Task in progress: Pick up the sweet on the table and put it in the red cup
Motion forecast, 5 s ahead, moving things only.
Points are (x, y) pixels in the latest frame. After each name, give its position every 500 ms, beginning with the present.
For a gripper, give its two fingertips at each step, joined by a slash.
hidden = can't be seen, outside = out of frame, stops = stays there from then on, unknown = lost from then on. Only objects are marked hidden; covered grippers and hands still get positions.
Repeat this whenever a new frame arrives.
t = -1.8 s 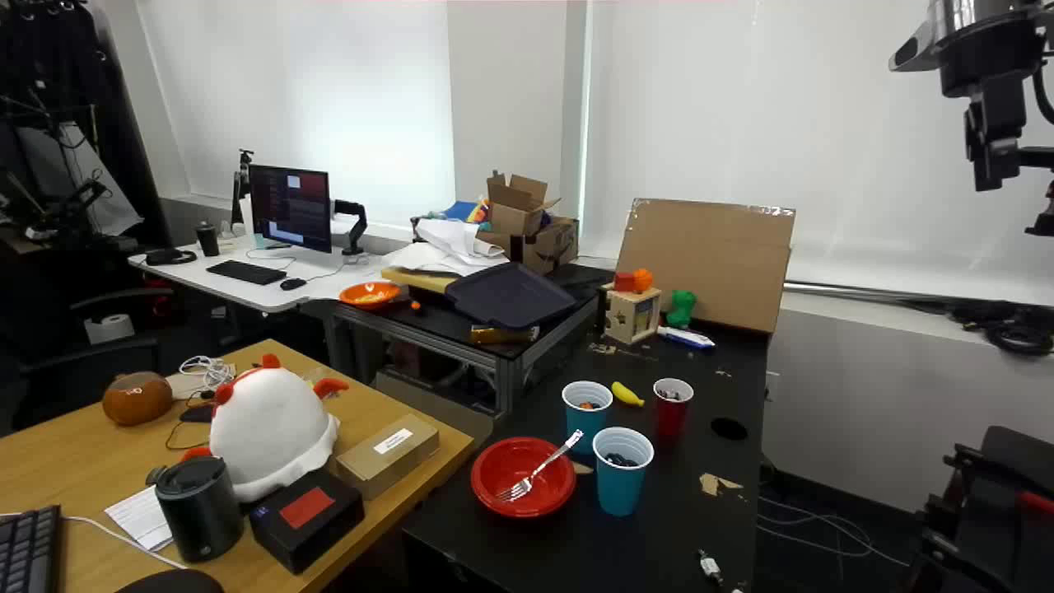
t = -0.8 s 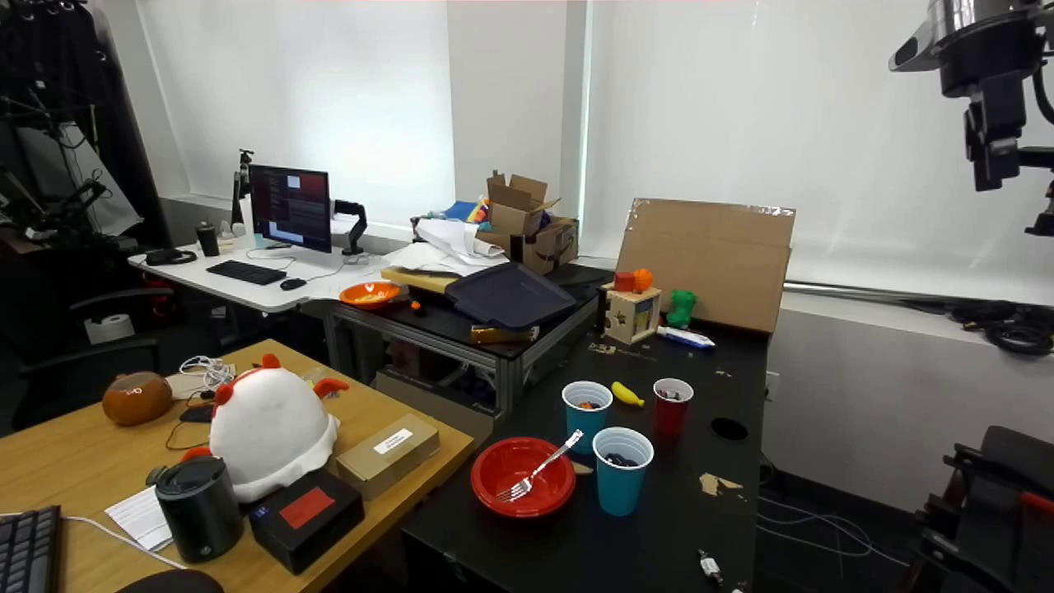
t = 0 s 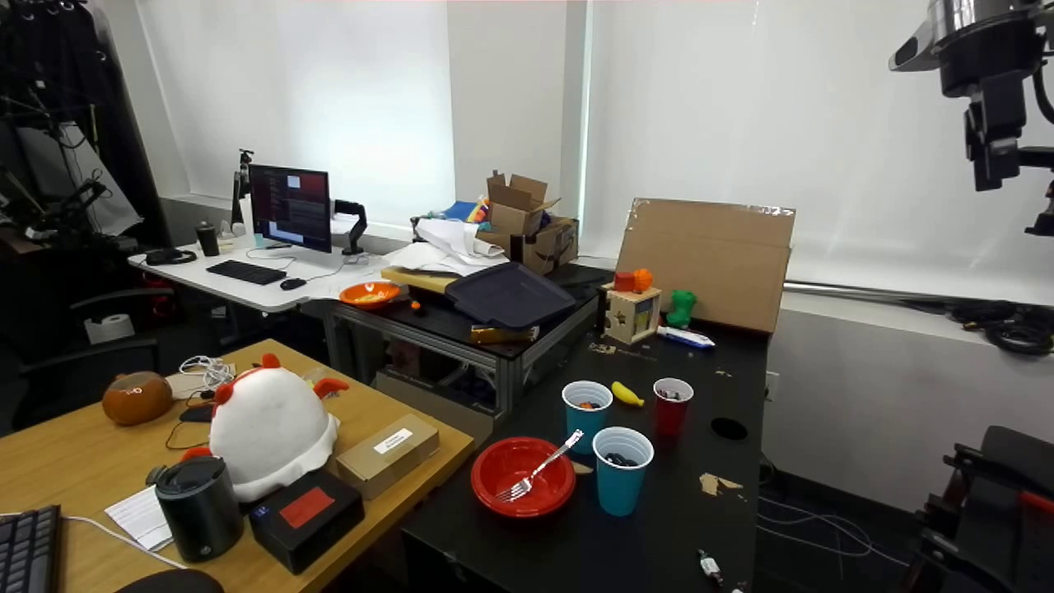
gripper: (985, 191)/(1001, 179) (985, 191)/(1001, 179) (949, 204)/(958, 198) (868, 259)/(867, 255) (805, 322)/(797, 325) (777, 399)/(763, 409) (749, 467)/(724, 483) (730, 507)/(697, 523) (745, 530)/(706, 544) (736, 527)/(694, 536) (735, 542)/(692, 550)

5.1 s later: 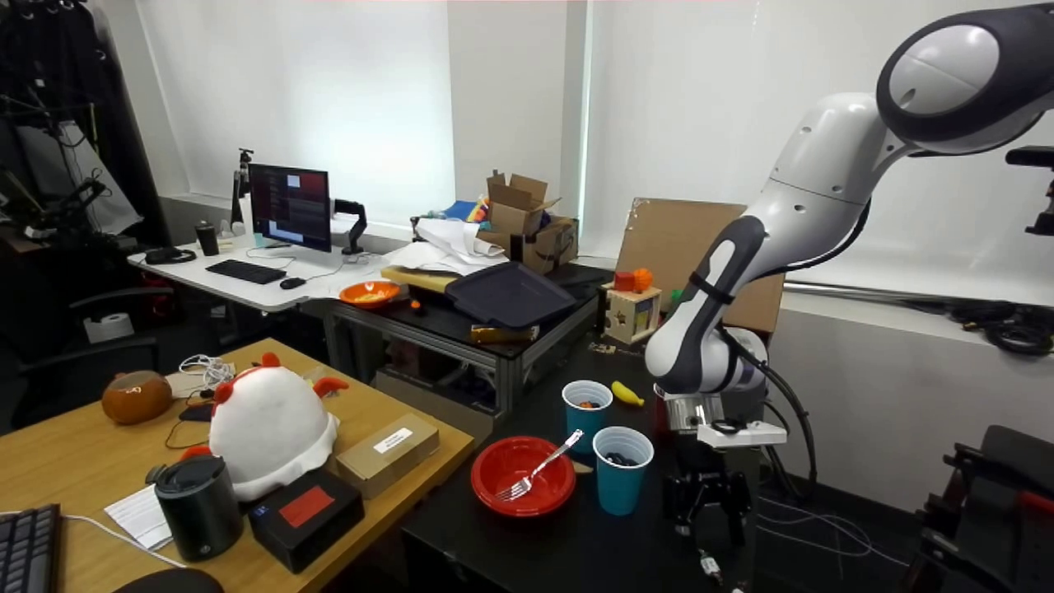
black and white wrapped sweet: (710, 567) (710, 567) (710, 567) (710, 567) (711, 560) (713, 551) (716, 507) (727, 468) (719, 425) (693, 407) (670, 392)
gripper: (737, 545)/(694, 553) (737, 548)/(692, 555) (733, 551)/(685, 560) (734, 562)/(692, 572) (726, 566)/(712, 569) (721, 554)/(709, 557) (723, 511)/(710, 513) (736, 477)/(724, 478) (726, 414)/(714, 414) (689, 389)/(678, 388) (677, 394)/(666, 393)

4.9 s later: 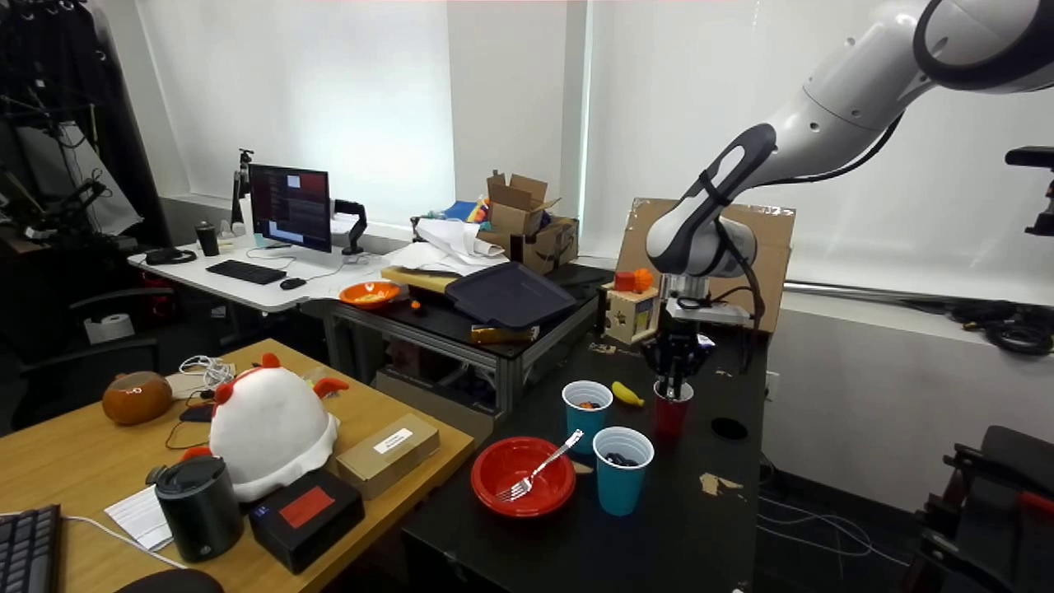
gripper: (676, 395)/(665, 394) (681, 375)/(671, 374) (682, 371)/(667, 369) (691, 368)/(654, 363) (724, 402)/(680, 396) (749, 452)/(700, 447) (751, 491)/(702, 490) (757, 527)/(705, 529) (773, 550)/(716, 552) (764, 570)/(705, 568) (768, 579)/(708, 576)

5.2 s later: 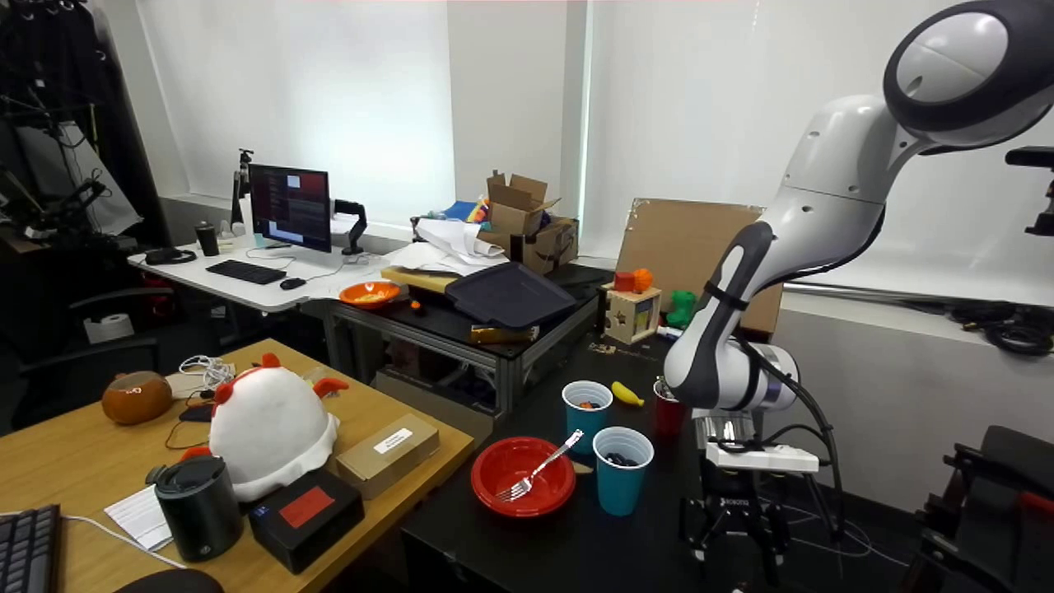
gripper: (770, 584)/(710, 581) outside/(723, 591) outside outside outside outside outside (793, 591)/(741, 585) (781, 580)/(727, 573) (770, 574)/(718, 566) (777, 586)/(724, 580)

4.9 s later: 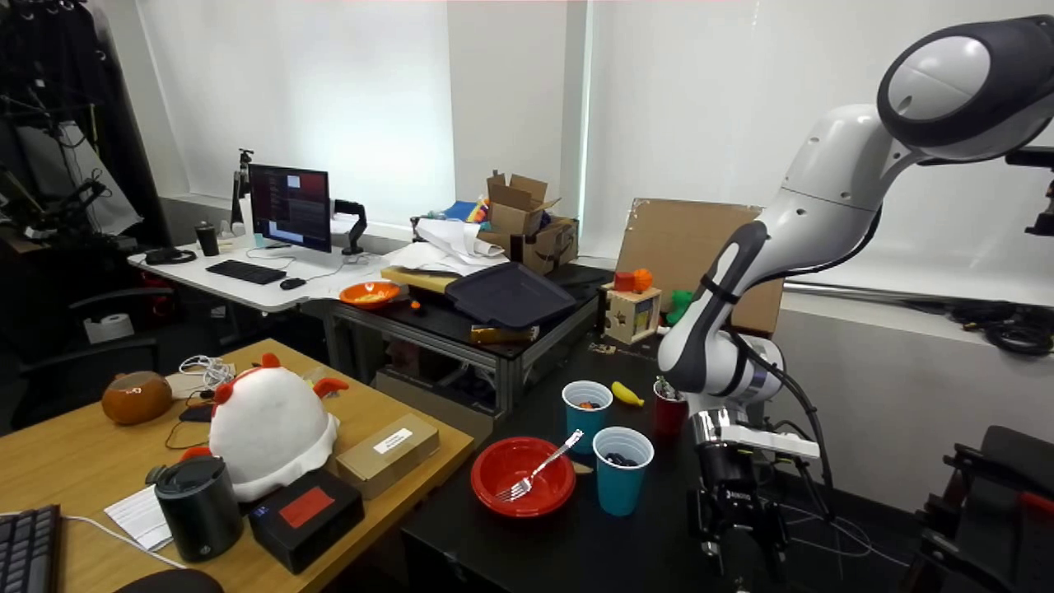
dark green wrapped sweet: (741, 591) (741, 591) (741, 591) (741, 591) (741, 591) hidden (744, 591) (740, 560) (734, 518) (720, 465) (705, 411)
gripper: (776, 584)/(723, 578) (778, 591)/(726, 585) (768, 585)/(720, 580) outside/(728, 591) outside outside outside (729, 559)/(723, 559) (727, 510)/(720, 510) (743, 440)/(737, 439) (720, 392)/(714, 391)

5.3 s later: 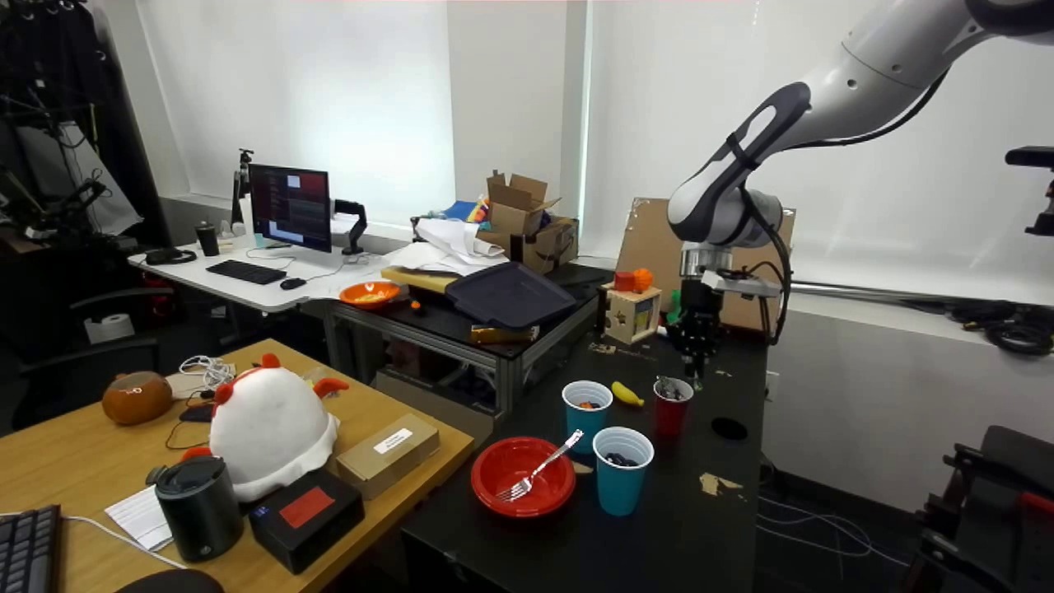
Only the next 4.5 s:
dark green wrapped sweet: (697, 382) (686, 381) (678, 383) (677, 386) stops
gripper: (698, 377)/(692, 377) (688, 370)/(682, 370) (681, 376)/(675, 376) (681, 377)/(674, 378) (693, 376)/(667, 380) (690, 367)/(655, 371) (683, 349)/(648, 353) (669, 324)/(641, 333) (654, 307)/(630, 317) (680, 277)/(656, 284)

